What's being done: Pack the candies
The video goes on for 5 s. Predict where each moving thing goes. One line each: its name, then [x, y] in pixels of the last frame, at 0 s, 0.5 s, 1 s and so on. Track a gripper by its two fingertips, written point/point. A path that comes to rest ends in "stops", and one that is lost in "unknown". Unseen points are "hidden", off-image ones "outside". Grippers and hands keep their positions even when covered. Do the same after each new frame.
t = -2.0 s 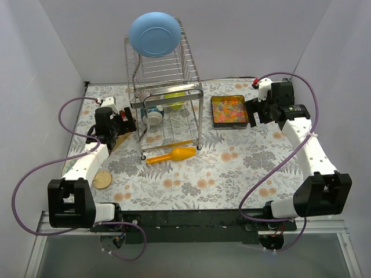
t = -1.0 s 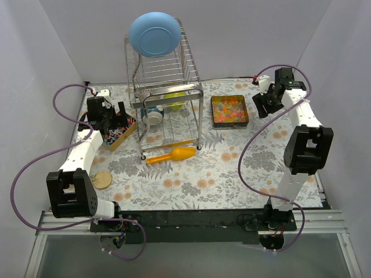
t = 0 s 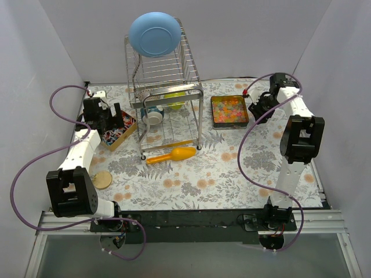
robot's left gripper: [101, 126]/[121, 122] [100, 126]/[120, 122] [99, 127]/[120, 123] [102, 130]/[122, 127] [104, 130]/[124, 127] [112, 132]/[132, 144] [134, 158]/[139, 182] [139, 146]/[144, 171] [118, 127]/[138, 138] [121, 120]/[143, 128] [98, 129]/[122, 125]
robot's right gripper: [257, 124]/[260, 118] [259, 127]/[260, 125] [260, 131]/[260, 131] [231, 177]/[231, 177] [228, 191]/[226, 190] [217, 178]/[211, 167] [221, 143]/[225, 133] [226, 132]/[232, 125] [232, 119]/[244, 112] [234, 119]/[247, 112] [197, 165]/[196, 149]

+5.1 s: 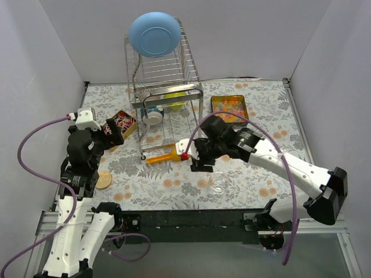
orange plastic scoop: [174, 155] [174, 155] [174, 155] [174, 155] [173, 157] [179, 175] [183, 183] stops
robot's left gripper: [95, 131]/[119, 126] [80, 118]/[106, 112] [81, 123]/[108, 119] [88, 126]/[113, 123] [91, 126]/[116, 124] [92, 126]/[117, 125] [131, 156]/[145, 179] [135, 140]/[146, 164] [165, 67]/[180, 85] [211, 154]/[213, 179] [173, 184]/[175, 204]
robot's right gripper: [194, 170]/[191, 154] [170, 174]/[167, 163] [167, 169]/[164, 159] [165, 165]/[162, 155] [167, 164]/[164, 155] [173, 180]/[172, 178] [176, 172]/[173, 157] [215, 128]/[223, 113] [233, 119]/[245, 106] [246, 118]/[261, 107] [248, 126]/[262, 116]

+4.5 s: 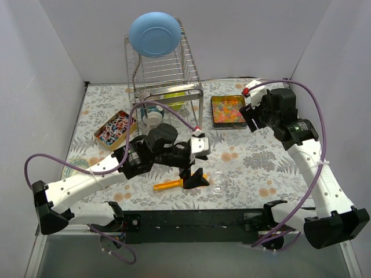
orange plastic scoop: [183, 182] [183, 182] [183, 181] [183, 174] [182, 174] [186, 176] [197, 142] [214, 87] [208, 48] [223, 56] [225, 55]
robot's left gripper: [207, 158]/[210, 183] [172, 184]/[174, 205] [166, 178]/[171, 194] [176, 169]/[177, 187] [175, 176]/[179, 188] [176, 181]/[178, 185] [182, 155]/[184, 160] [204, 96]/[207, 100] [200, 62]/[204, 65] [214, 73]/[218, 76] [218, 72]/[221, 75]
robot's right gripper: [247, 119]/[261, 108] [248, 126]/[262, 116] [246, 127]/[259, 117] [244, 130]/[257, 120] [244, 130]/[257, 120] [244, 132]/[256, 121] [239, 125]/[251, 113] [228, 107]/[237, 93] [222, 100]/[225, 87] [214, 93]/[215, 79] [206, 87]/[206, 81]

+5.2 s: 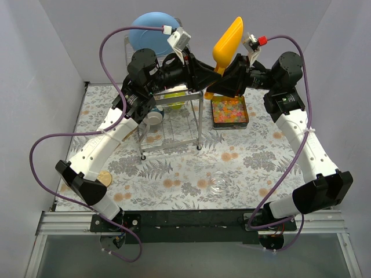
orange plastic scoop: [225, 55] [234, 66] [238, 74] [234, 80] [230, 85] [225, 85] [222, 87] [221, 90] [238, 83] [270, 69] [294, 78]
robot's left gripper: [218, 71]/[221, 74] [192, 72]/[208, 90] [203, 58]/[215, 68] [208, 73]/[215, 77] [213, 75]/[214, 76] [206, 72]/[207, 73] [204, 76]/[205, 77] [203, 76]/[204, 77] [204, 77]/[204, 77] [202, 45]/[214, 56] [249, 105]/[257, 120]
robot's right gripper: [206, 86]/[206, 82] [239, 64]/[242, 60] [236, 104]/[240, 98] [251, 99]/[255, 93] [251, 97]/[255, 90] [235, 113]/[242, 96] [229, 107]/[235, 92] [234, 101]/[241, 87] [230, 98]/[233, 91] [267, 81]/[274, 77] [301, 99]/[308, 98]

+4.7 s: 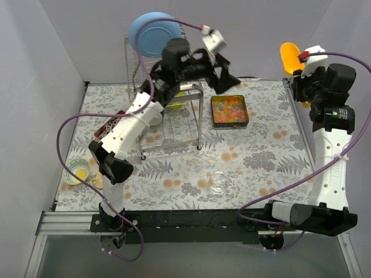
orange plastic scoop: [294, 69] [293, 85] [291, 99] [289, 101] [283, 102] [257, 103] [234, 101] [225, 94] [228, 92] hidden [248, 108]
robot's left gripper: [231, 64]/[241, 82] [238, 120]/[246, 131] [231, 126]/[240, 137] [228, 147]/[232, 153] [236, 134]/[244, 149] [217, 110]/[231, 131] [194, 99]/[210, 116] [183, 94]/[199, 110] [177, 103]/[192, 120] [175, 108]/[189, 124] [172, 109]/[186, 125]
robot's right gripper: [292, 84]/[300, 82] [296, 105]/[303, 104] [290, 111]/[296, 110] [287, 112]/[293, 111] [286, 113]/[292, 111] [254, 111]/[258, 109] [237, 109]/[241, 107] [230, 103]/[234, 99] [252, 90]/[252, 85] [260, 98]/[258, 94] [260, 109]/[257, 105]

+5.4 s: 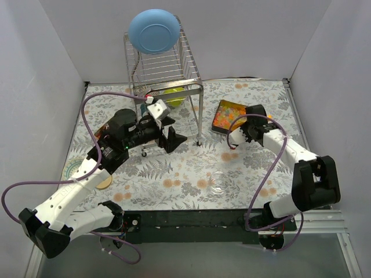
orange plastic scoop: [249, 118] [252, 151] [245, 142] [250, 140] [249, 140] [244, 143] [238, 146] [233, 151] [229, 152] [230, 151] [233, 150]
square tin of colourful candies: [232, 118] [235, 142] [237, 148] [237, 148] [237, 148] [237, 148] [236, 149] [234, 150] [231, 152] stops
robot's left gripper: [175, 121]/[187, 137] [179, 136]/[188, 150] [189, 156]/[195, 168] [201, 157]/[205, 166] [207, 163]/[207, 163] [207, 159]/[211, 167] [212, 157]/[215, 165] [213, 155]/[216, 163] [207, 154]/[212, 164] [204, 155]/[208, 166] [200, 160]/[205, 171]
robot's right gripper: [259, 123]/[256, 119] [261, 148]/[258, 144] [258, 131]/[255, 126] [271, 131]/[268, 125] [273, 130]/[270, 125] [265, 132]/[263, 128] [255, 138]/[252, 134] [247, 145]/[244, 141] [242, 151]/[241, 146] [241, 153]/[240, 148] [244, 154]/[244, 149]

